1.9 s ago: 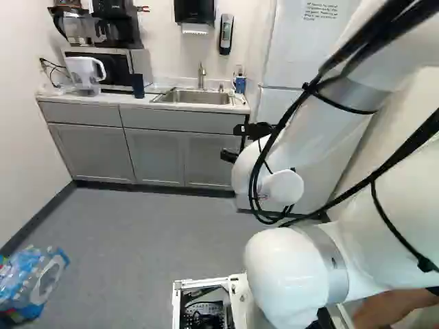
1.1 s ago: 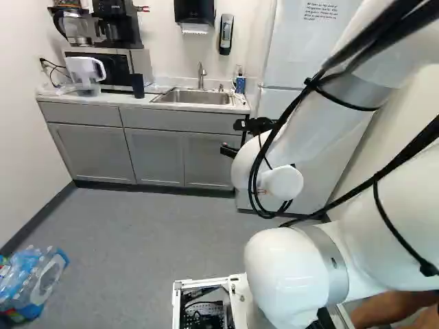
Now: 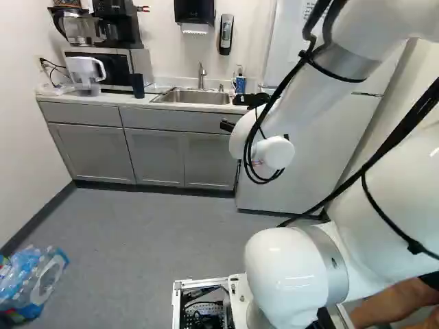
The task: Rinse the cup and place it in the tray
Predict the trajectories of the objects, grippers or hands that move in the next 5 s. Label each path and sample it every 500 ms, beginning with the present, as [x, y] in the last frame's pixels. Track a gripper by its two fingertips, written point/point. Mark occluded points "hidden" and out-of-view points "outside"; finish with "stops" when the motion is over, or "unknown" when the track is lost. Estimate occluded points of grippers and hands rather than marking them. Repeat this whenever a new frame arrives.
black robot gripper: [224, 121]/[265, 124] [223, 110]/[263, 114] [222, 101]/[261, 104] [221, 93]/[259, 96] [220, 86]/[257, 89] [219, 80]/[256, 83] [219, 75]/[255, 78] [219, 71]/[254, 73] [219, 67]/[254, 69] stops

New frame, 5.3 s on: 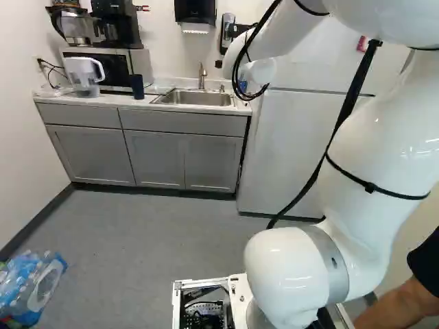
dark blue cup: [137, 87] [134, 88] [142, 89] [153, 90] [151, 92] [151, 94] [154, 96] [157, 99] [159, 101] stops
metal faucet handle: [201, 66] [200, 66] [209, 67] [221, 69] hidden hidden hidden hidden hidden hidden hidden

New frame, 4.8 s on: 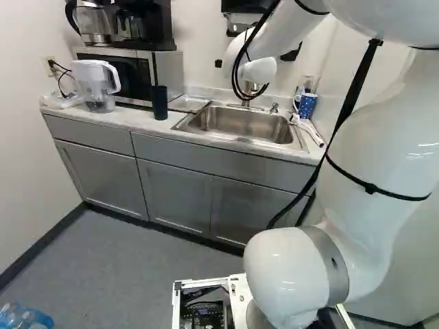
black robot gripper: [219, 64]/[254, 67] [219, 64]/[253, 67] [219, 65]/[252, 68] [220, 66]/[253, 69] [223, 64]/[255, 67] [226, 66]/[257, 68] [227, 71]/[257, 74] [226, 73]/[255, 76] [225, 72]/[253, 75] stops

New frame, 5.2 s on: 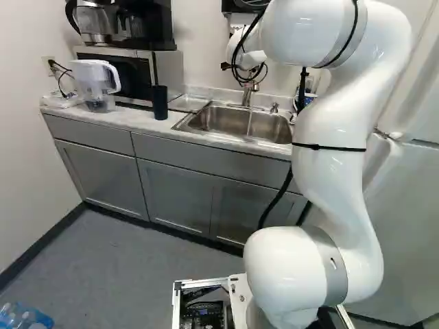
black robot gripper: [225, 69]/[254, 71] [227, 69]/[258, 72] [230, 71]/[262, 74] [233, 73]/[266, 76] [237, 86]/[271, 88] [238, 102]/[272, 105] [232, 106]/[265, 109] [224, 107]/[256, 110] [214, 108]/[246, 109] [203, 109]/[235, 108] [192, 108]/[223, 106]

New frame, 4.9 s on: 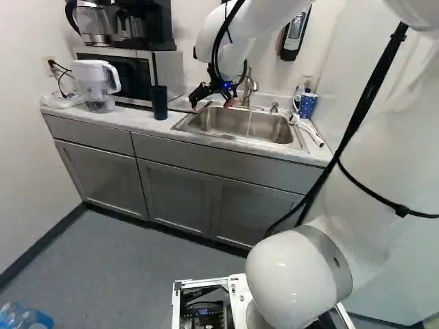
black robot gripper: [194, 109]/[226, 107] [182, 105]/[214, 102] [169, 100]/[202, 98] [160, 99]/[192, 97] [155, 98]/[186, 97] [152, 98]/[182, 98] [149, 98]/[180, 98] [148, 99]/[178, 99] [147, 99]/[177, 100] [147, 101]/[176, 102] [147, 102]/[175, 104]

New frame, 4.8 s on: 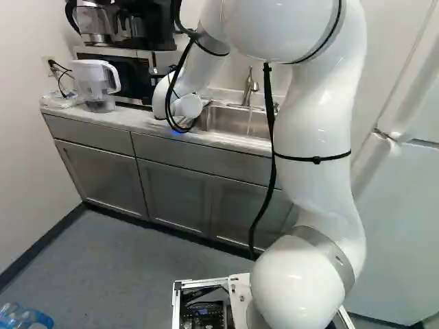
black robot gripper: [147, 101]/[176, 103] [147, 104]/[175, 105] [147, 104]/[174, 105] [152, 104]/[167, 105] [154, 101]/[169, 103] [163, 96]/[178, 97] [174, 93]/[189, 95] [185, 93]/[200, 95] [195, 94]/[210, 95] [205, 96]/[220, 97] [214, 101]/[229, 102]

